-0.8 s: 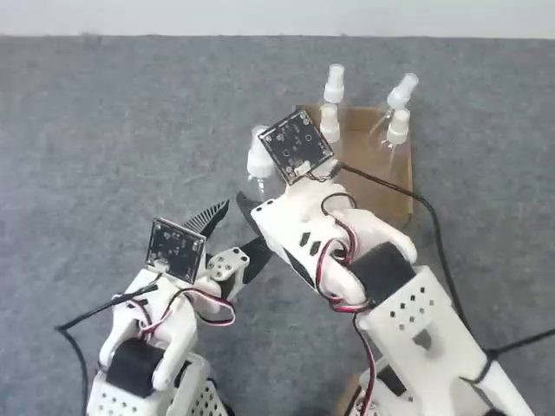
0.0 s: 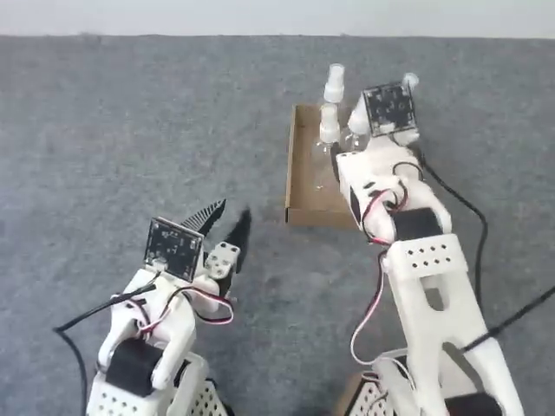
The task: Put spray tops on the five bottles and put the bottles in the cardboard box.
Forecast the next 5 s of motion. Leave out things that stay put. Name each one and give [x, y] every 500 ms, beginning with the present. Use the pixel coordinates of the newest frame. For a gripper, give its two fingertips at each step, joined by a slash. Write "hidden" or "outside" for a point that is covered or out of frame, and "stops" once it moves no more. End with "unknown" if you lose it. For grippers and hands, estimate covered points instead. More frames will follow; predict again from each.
clear spray bottle with white top: [354, 146] [353, 153] [352, 159] [354, 163] [356, 164] [357, 165] [356, 166] [356, 166] [361, 170] [364, 172] hidden
clear spray bottle with white top: hidden hidden [392, 148] [392, 148] [394, 149] [395, 149] [394, 149] [395, 147] [401, 140] [401, 153] hidden
left gripper: [225, 199]/[248, 207] [221, 197]/[235, 202] [216, 195]/[223, 197] stops
right gripper: [334, 143]/[369, 141] [333, 150]/[368, 148] [332, 157]/[366, 155] [335, 163]/[368, 161] [336, 164]/[370, 162] [336, 164]/[370, 162] [335, 165]/[369, 163] [335, 165]/[374, 163] [338, 164]/[391, 162] [341, 155]/[398, 155] [349, 140]/[408, 143]

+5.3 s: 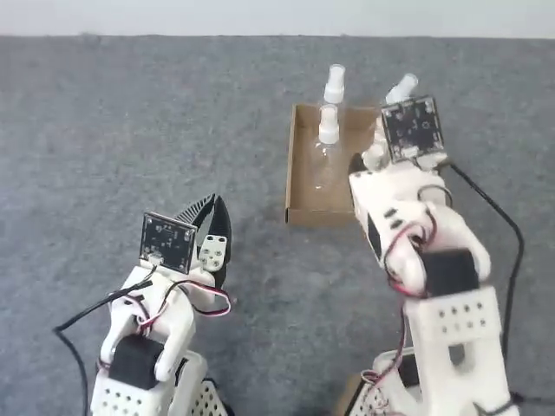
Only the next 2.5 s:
left gripper: [215, 194]/[219, 196] [179, 198]/[185, 197] [174, 220]/[181, 219] [170, 242]/[177, 242] [168, 250]/[175, 251] [168, 250]/[175, 251]
right gripper: [356, 153]/[415, 154] [380, 223]/[405, 220] [391, 239]/[410, 237] [403, 255]/[415, 253] [406, 271]/[415, 270] [403, 285]/[411, 284]

